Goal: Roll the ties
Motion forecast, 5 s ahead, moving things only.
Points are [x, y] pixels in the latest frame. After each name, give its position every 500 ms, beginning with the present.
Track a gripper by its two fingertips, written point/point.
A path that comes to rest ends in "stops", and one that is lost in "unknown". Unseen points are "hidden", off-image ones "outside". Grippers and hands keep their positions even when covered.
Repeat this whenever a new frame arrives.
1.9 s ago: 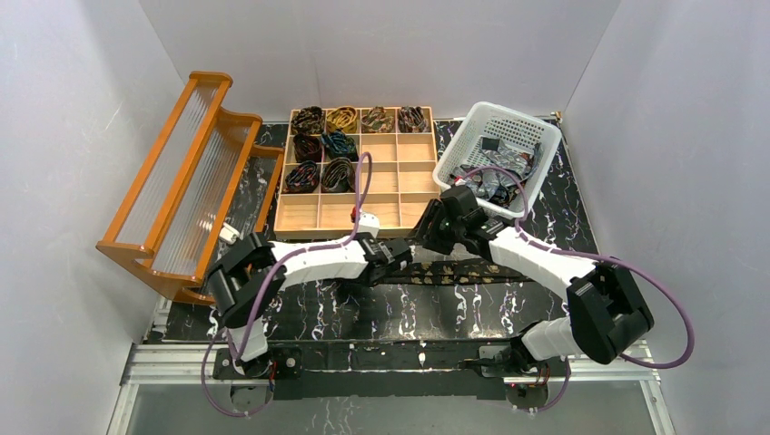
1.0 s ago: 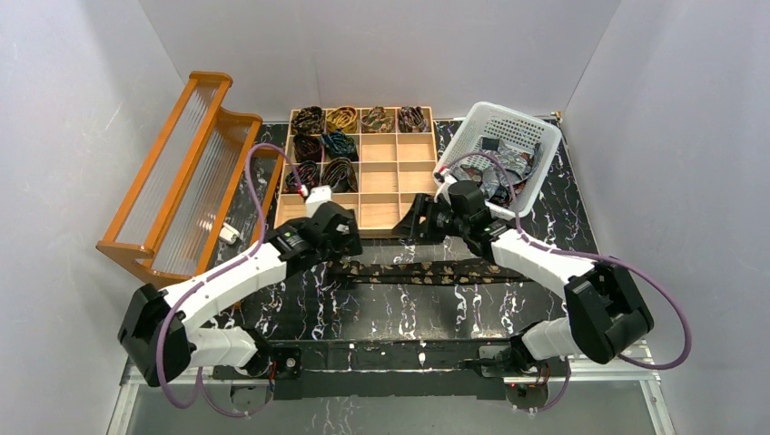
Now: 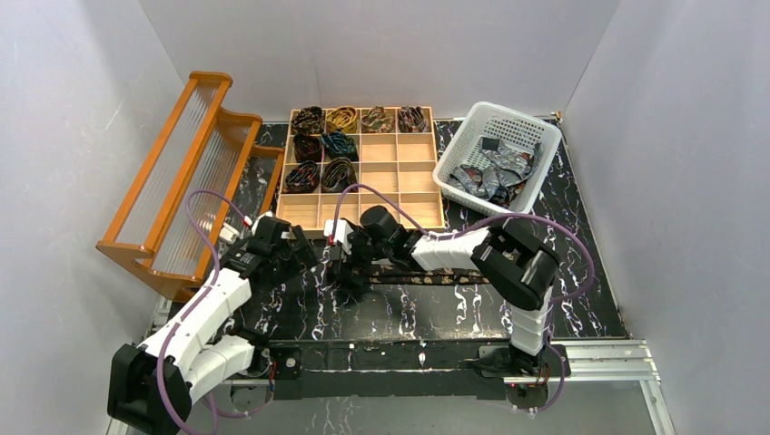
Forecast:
robot's left gripper: [289, 280]/[317, 262] [289, 282]/[317, 264] [295, 292]/[322, 274] [297, 290]/[323, 271] [294, 286]/[321, 268] [296, 284]/[323, 266] [301, 284]/[327, 267] [314, 281]/[338, 266] [321, 276]/[344, 263] [334, 270]/[353, 261] [341, 272]/[352, 267]
robot's right gripper: [336, 279]/[340, 247] [340, 283]/[342, 262] [341, 284]/[342, 271] [345, 288]/[353, 256] [357, 253]/[380, 248] [350, 268]/[366, 271] [354, 272]/[363, 274] stops

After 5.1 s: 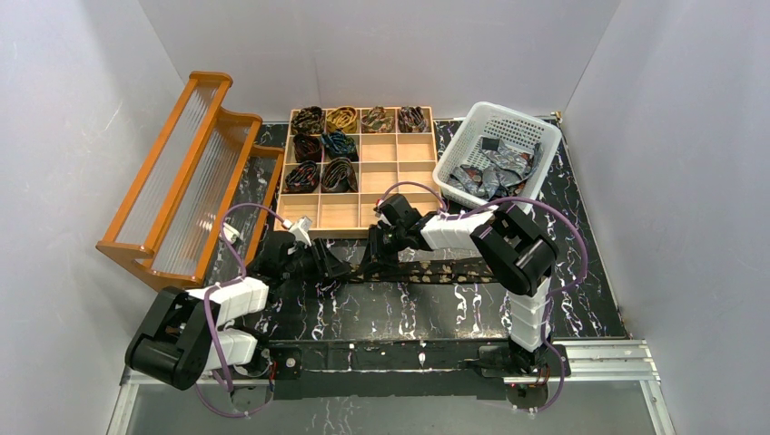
robot's left gripper: [342, 274]/[349, 270] [344, 276]/[345, 275] [343, 278]/[345, 277] [337, 282]/[339, 281] [331, 281]/[333, 280] [330, 281]/[331, 280] [328, 282]/[333, 279] [320, 284]/[335, 274] [329, 287]/[337, 280] [328, 285]/[338, 277] [329, 281]/[332, 278]
robot's right gripper: [359, 272]/[363, 273] [355, 266]/[368, 266] [372, 267]/[384, 264] [371, 271]/[383, 269] [347, 268]/[355, 269] [343, 273]/[353, 275] [349, 277]/[352, 277] stops

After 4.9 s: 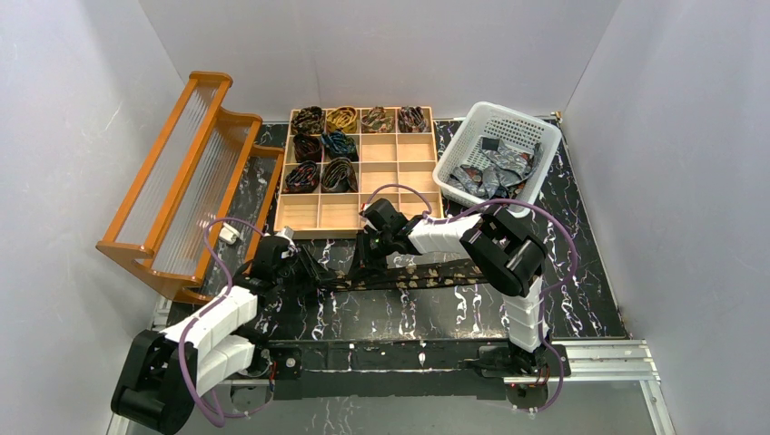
robot's left gripper: [328, 282]/[334, 277] [329, 276]/[331, 275] [325, 271]/[327, 269] [325, 269]/[328, 268] [326, 266]/[329, 266] [339, 268]/[344, 269] [357, 275]/[379, 280] [351, 251]/[382, 249] [308, 269]/[337, 256] [303, 275]/[332, 260] [303, 279]/[332, 265]
robot's right gripper: [349, 278]/[351, 278] [348, 272]/[357, 273] [363, 275]/[370, 275] [360, 273]/[372, 274] [386, 252]/[400, 256] [402, 245]/[418, 252] [408, 245]/[425, 253] [390, 243]/[411, 246] [360, 287]/[369, 257] [347, 286]/[351, 254] [352, 288]/[352, 268]

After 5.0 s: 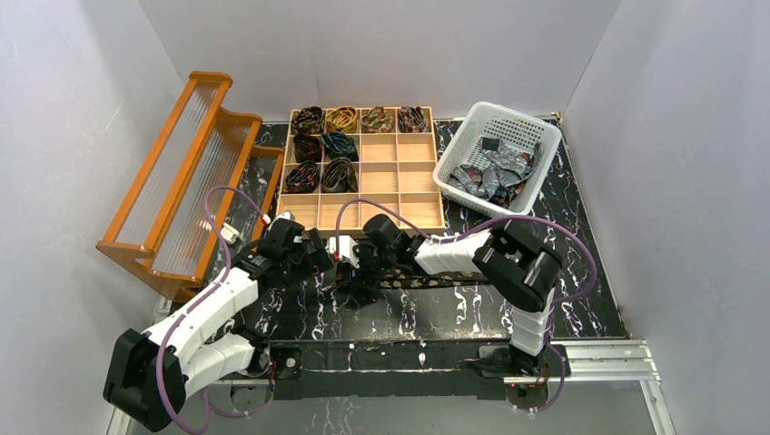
robot's left gripper: [303, 279]/[332, 264] [304, 282]/[332, 268] [306, 287]/[334, 272] [308, 287]/[336, 274] [313, 284]/[340, 271] [315, 281]/[341, 268] [321, 282]/[345, 270] [324, 279]/[348, 268] [327, 283]/[350, 272] [341, 279]/[356, 272] [348, 280]/[356, 275]
robot's right gripper: [352, 288]/[352, 266] [353, 289]/[352, 273] [357, 275]/[366, 242] [371, 263]/[399, 255] [370, 278]/[394, 281] [367, 270]/[383, 274] [365, 275]/[376, 279] [362, 272]/[375, 276] [369, 277]/[375, 279] stops

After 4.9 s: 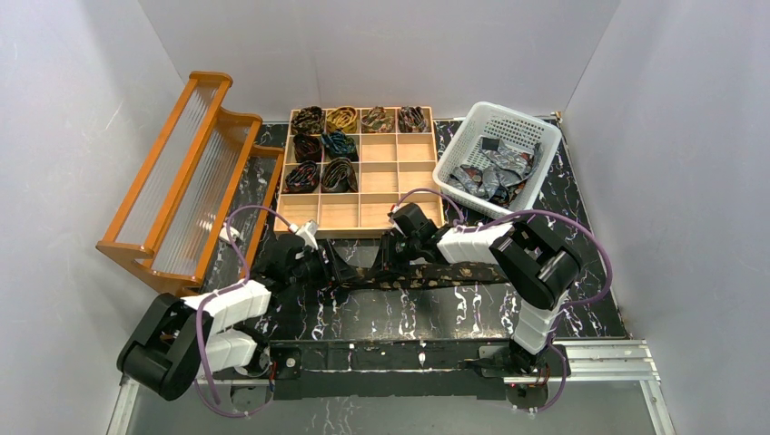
dark floral patterned tie: [420, 275] [419, 276] [411, 274] [399, 269] [394, 266] [393, 265] [393, 264] [397, 262] stops
robot's left gripper: [346, 280]/[357, 274] [348, 279]/[351, 278] [333, 276]/[337, 275] [317, 268]/[321, 267] [315, 265]/[319, 264] [320, 261]/[324, 261] [337, 262]/[349, 264] [353, 263]/[378, 267] [333, 252]/[367, 248] [296, 281]/[327, 267] [298, 283]/[327, 268]
robot's right gripper: [369, 277]/[373, 278] [366, 276]/[375, 279] [364, 265]/[378, 265] [373, 256]/[389, 255] [377, 249]/[394, 249] [402, 243]/[419, 248] [416, 236]/[434, 244] [421, 236]/[442, 246] [399, 236]/[421, 233] [357, 274]/[365, 244] [353, 277]/[354, 246]

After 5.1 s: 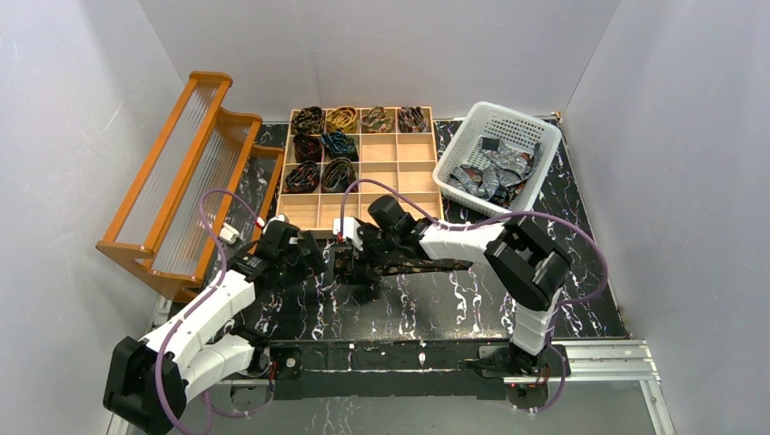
dark floral patterned tie: [399, 264] [398, 267] [396, 279] stops
robot's left gripper: [298, 282]/[327, 267] [298, 285]/[327, 270] [303, 290]/[331, 274] [303, 287]/[330, 270] [302, 285]/[328, 269] [306, 291]/[331, 274] [311, 295]/[335, 278] [313, 296]/[337, 280] [316, 295]/[340, 280] [322, 295]/[344, 281] [333, 293]/[349, 282]
robot's right gripper: [353, 279]/[354, 247] [355, 279]/[355, 260] [350, 299]/[353, 279] [355, 293]/[367, 262] [364, 274]/[387, 277] [364, 282]/[380, 286] [358, 283]/[371, 287] [363, 286]/[372, 289] [361, 283]/[373, 287] [368, 285]/[374, 287] [368, 285]/[373, 287]

